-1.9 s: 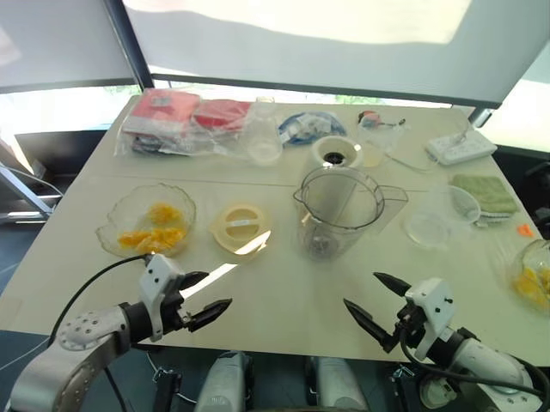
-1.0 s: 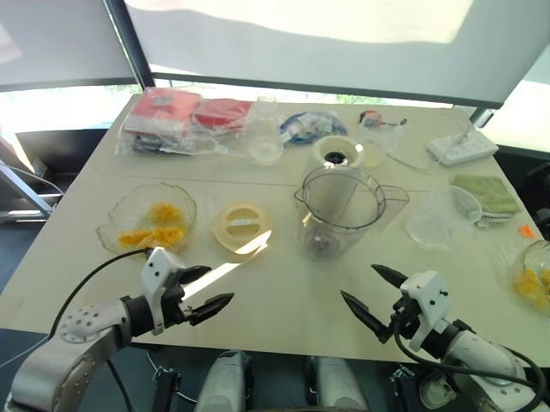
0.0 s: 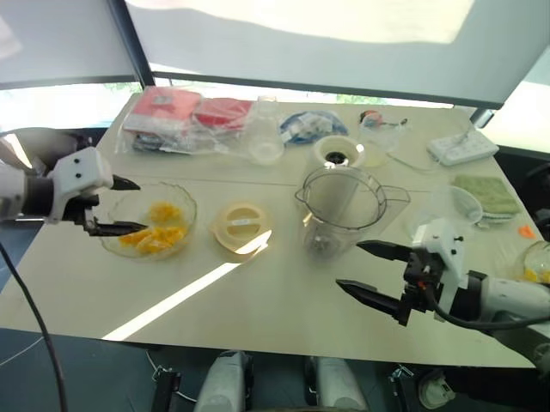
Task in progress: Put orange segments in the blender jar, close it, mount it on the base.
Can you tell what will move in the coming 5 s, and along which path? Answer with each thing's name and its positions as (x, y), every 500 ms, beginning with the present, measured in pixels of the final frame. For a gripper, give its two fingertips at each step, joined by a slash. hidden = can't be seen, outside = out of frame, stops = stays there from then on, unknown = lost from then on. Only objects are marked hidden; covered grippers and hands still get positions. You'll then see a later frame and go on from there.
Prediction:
orange segment: (168, 234) (168, 234) (168, 233) (169, 232) (163, 221) (146, 174) (161, 128) (286, 113) (339, 189) (331, 242) (325, 244)
left gripper: (141, 188)/(149, 227) (176, 212)/(169, 245) (178, 217)/(174, 241) (179, 223)/(179, 238) (170, 217)/(173, 227) (151, 175)/(154, 181) (168, 130)/(171, 135) (291, 116)/(295, 122) (339, 175)/(342, 192) (331, 144)/(333, 172) (299, 65)/(313, 103)
right gripper: (356, 245)/(335, 281) (345, 249)/(322, 286) (349, 247)/(325, 284) (354, 246)/(328, 283) (353, 245)/(327, 282) (342, 257)/(319, 295) (361, 257)/(336, 290) (397, 259)/(366, 284) (408, 257)/(372, 278) (415, 254)/(377, 272) (428, 252)/(388, 267)

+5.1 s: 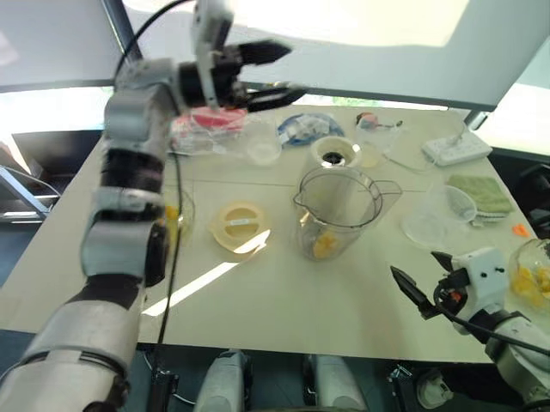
clear plastic measuring jug: (443, 216) (443, 216) (443, 216) (439, 212) (435, 209) (434, 211) (437, 193) (455, 123) (411, 109) (385, 123) (377, 136)
left gripper: (292, 49)/(308, 89) (231, 169)/(251, 204) (239, 193)/(257, 228) (239, 192)/(259, 228) (240, 192)/(262, 227) (235, 191)/(256, 226) (224, 182)/(245, 216) (220, 175)/(240, 209) (222, 177)/(241, 213) (226, 182)/(244, 217) (228, 183)/(246, 219)
right gripper: (431, 251)/(390, 266) (491, 233)/(442, 239) (488, 229)/(443, 235) (477, 221)/(449, 225) (466, 213)/(454, 214) (463, 210)/(457, 210) (470, 192)/(464, 193) (493, 127)/(487, 130) (451, 102)/(446, 108) (419, 93)/(414, 100) (403, 93)/(400, 100)

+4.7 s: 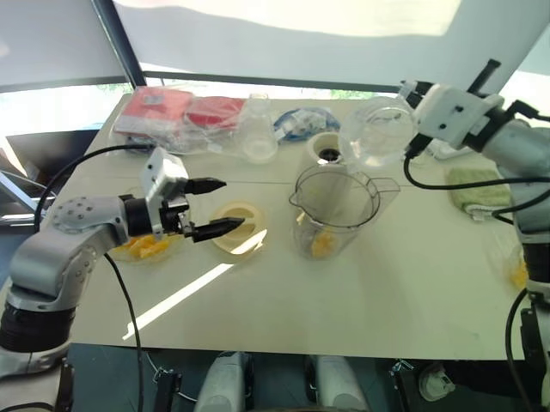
clear plastic measuring jug: (379, 132) (375, 138) (371, 144) (371, 144) (382, 131) (433, 99) (474, 113) (469, 147) (463, 181) (453, 209) (448, 218)
left gripper: (227, 184)/(245, 219) (228, 183)/(246, 219) (229, 182)/(248, 218) (229, 181)/(248, 218) (229, 181)/(248, 218) (229, 183)/(248, 219) (229, 188)/(248, 224) (229, 191)/(248, 227) (229, 194)/(248, 230) (229, 197)/(249, 233) (229, 202)/(249, 238)
right gripper: (410, 93)/(406, 100) (399, 93)/(397, 100) (388, 93)/(388, 101) (388, 93)/(388, 102) (408, 99)/(405, 106) (463, 107)/(458, 111) (497, 129)/(491, 131) (488, 163)/(482, 165) (480, 198)/(474, 199) (469, 224)/(463, 225) (464, 231)/(458, 232)

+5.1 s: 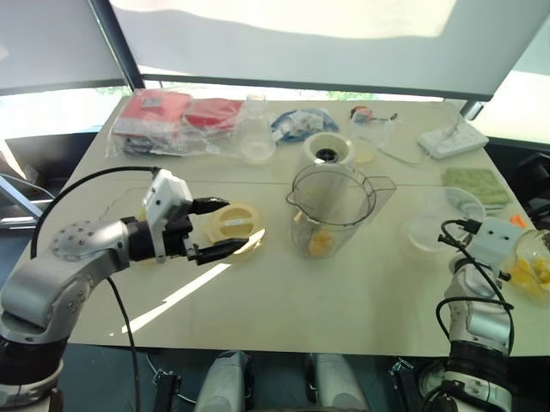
clear plastic measuring jug: (447, 219) (444, 219) (437, 218) (429, 217) (428, 217) (433, 220) stops
cream blender lid: (241, 227) (241, 227) (241, 227) (241, 227) (241, 227) (241, 227) (241, 227) (241, 227) (258, 184) (288, 113) (319, 118)
left gripper: (229, 203)/(249, 239) (229, 201)/(249, 237) (229, 201)/(249, 237) (229, 201)/(249, 238) (226, 199)/(244, 234) (219, 194)/(233, 226) (228, 194)/(234, 224) (241, 204)/(243, 231) (261, 166)/(263, 191) (287, 96)/(290, 117) (319, 102)/(320, 121)
right gripper: (463, 232)/(457, 233) (461, 231)/(455, 232) (467, 231)/(446, 231) (473, 232)/(438, 229) (487, 232)/(444, 230) (492, 244)/(445, 242) (447, 265)/(404, 270) (421, 268)/(381, 279) (421, 257)/(380, 268) (417, 245)/(378, 254) (418, 242)/(379, 248)

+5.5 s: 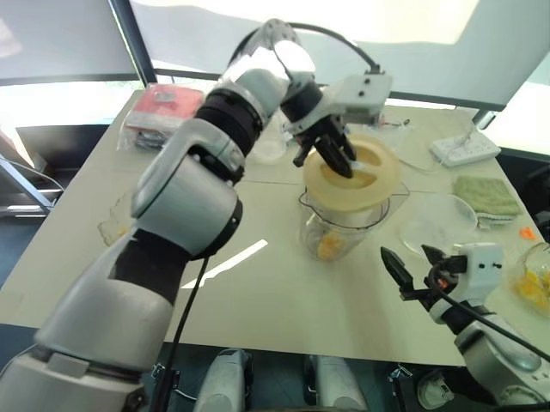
cream blender lid: (352, 174) (348, 197) (347, 200) (344, 201) (342, 202) (342, 203) (340, 202) (339, 204) (345, 205) (342, 204) (344, 199)
left gripper: (356, 160)/(352, 178) (353, 185)/(348, 200) (351, 187)/(347, 203) (348, 188)/(344, 203) (346, 190)/(342, 204) (346, 191)/(342, 206) (343, 190)/(339, 204) (342, 192)/(341, 206) (347, 195)/(349, 205) (346, 185)/(352, 208) (325, 126)/(341, 154)
right gripper: (421, 245)/(381, 246) (420, 248)/(379, 248) (416, 231)/(376, 234) (403, 214)/(366, 221) (388, 208)/(363, 217) (379, 210)/(372, 215) (378, 213)/(372, 217) (376, 215)/(370, 220) (380, 217)/(374, 221) stops

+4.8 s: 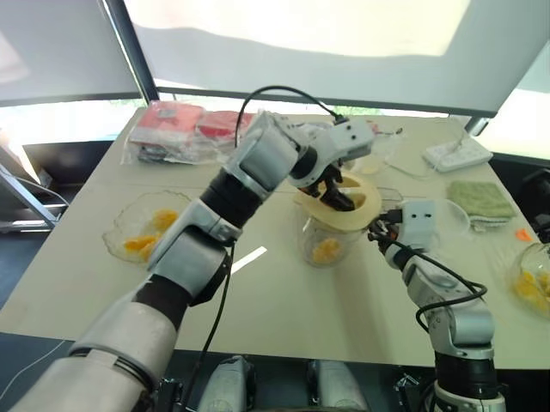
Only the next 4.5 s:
orange segment: (327, 251) (333, 245) (392, 131) (363, 133) (349, 138) (352, 140) (348, 145) (343, 148) stops
cream blender lid: (340, 203) (350, 194) (478, 31) (409, 36) (385, 43) (390, 45) (378, 56) (368, 64) (366, 64) (358, 65)
clear blender jar: (337, 220) (345, 213) (435, 82) (386, 87) (365, 93) (369, 95) (362, 102) (356, 107) (354, 108) (350, 109)
left gripper: (345, 179)/(354, 209) (294, 45)/(322, 71) (235, 176)/(252, 202) (238, 197)/(255, 223) (237, 199)/(256, 225) (240, 198)/(259, 223) (240, 199)/(260, 224) (241, 200)/(260, 224) (241, 198)/(260, 222) (247, 192)/(267, 215)
right gripper: (376, 215)/(370, 219) (386, 210)/(380, 215) (483, 92)/(477, 99) (423, 85)/(418, 90) (403, 89)/(399, 94) (407, 93)/(402, 98) (399, 97)/(395, 102) (394, 101)/(389, 106) (396, 102)/(386, 107) (400, 127)/(368, 135)

